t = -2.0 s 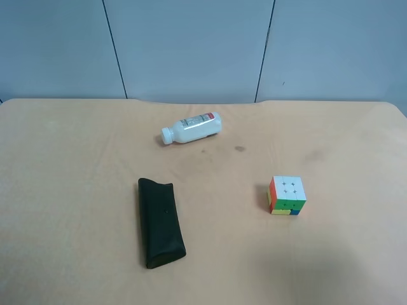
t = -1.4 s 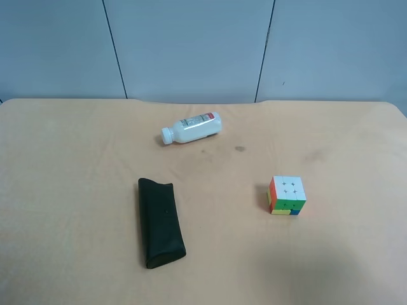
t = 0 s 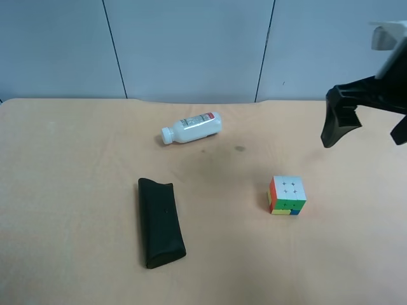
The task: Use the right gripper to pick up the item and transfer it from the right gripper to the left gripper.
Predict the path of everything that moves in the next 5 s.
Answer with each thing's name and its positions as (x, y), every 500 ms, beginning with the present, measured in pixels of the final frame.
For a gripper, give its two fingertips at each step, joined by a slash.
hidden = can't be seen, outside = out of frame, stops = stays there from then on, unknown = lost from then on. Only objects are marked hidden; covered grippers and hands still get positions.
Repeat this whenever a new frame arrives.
Rubik's cube: (286, 195) (286, 195) (286, 195) (286, 195) (286, 195) (289, 196) (289, 188) (301, 166) (284, 163) (252, 170) (218, 165)
right gripper: (326, 147)/(397, 145) (291, 170)/(352, 169) (274, 184)/(328, 182) (269, 195)/(320, 192) (264, 199)/(313, 197) (272, 198)/(307, 195) (272, 189)/(308, 187) (283, 167)/(323, 164) (267, 166)/(302, 158) (239, 175)/(264, 159) (207, 174)/(227, 150)

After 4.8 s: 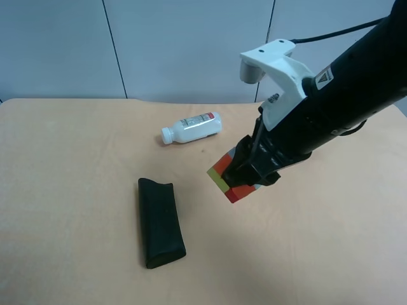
Rubik's cube: (235, 174) (200, 155) (165, 137) (134, 137) (109, 162) (98, 162) (90, 158) (86, 153) (85, 149) stops
left gripper: outside outside outside (35, 120)/(2, 164) (38, 107)/(6, 154) (50, 114)/(17, 155) (64, 123)/(28, 159) (74, 131)/(38, 162) (81, 134)/(45, 166) (84, 130)/(50, 164) (87, 123)/(52, 160)
right gripper: (224, 179)/(244, 160) (188, 169)/(209, 140) (152, 158)/(174, 119) (121, 165)/(144, 118) (96, 192)/(120, 142) (84, 192)/(110, 141) (76, 188)/(103, 136) (71, 183)/(98, 131) (69, 179)/(97, 127) stops

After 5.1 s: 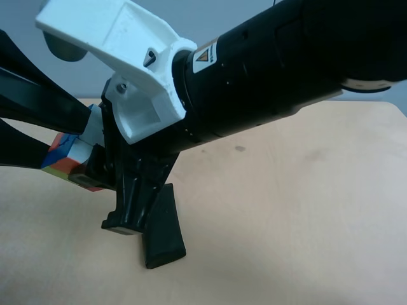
Rubik's cube: (85, 147) (89, 150) (82, 144) (84, 144) (86, 143) (86, 143) (88, 143) stops
left gripper: (87, 123)/(53, 159) (102, 143)/(64, 167) (121, 139)/(79, 160) (123, 143)/(84, 159) (125, 147)/(88, 159) (126, 147)/(89, 159) (126, 147)/(90, 158) stops
right gripper: (69, 178)/(97, 125) (75, 182)/(102, 128) (66, 174)/(94, 121) (66, 173)/(94, 121) (65, 173)/(94, 120) (65, 173)/(95, 119) (64, 185)/(107, 92) (149, 197)/(188, 88) (306, 228)/(324, 126) (380, 244)/(388, 144) (402, 218)/(406, 129)

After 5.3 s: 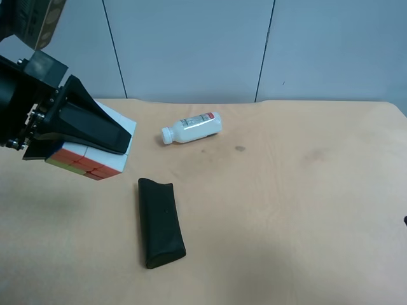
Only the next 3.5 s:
Rubik's cube: (91, 139) (92, 135) (91, 118) (72, 117) (43, 126) (53, 151) (56, 163) (56, 163)
left gripper: (128, 144)/(92, 154) (129, 142)/(93, 151) (125, 128)/(88, 131) (102, 129)/(64, 125) (64, 139)/(27, 128) (72, 158)/(35, 149) (50, 121)/(13, 117) outside

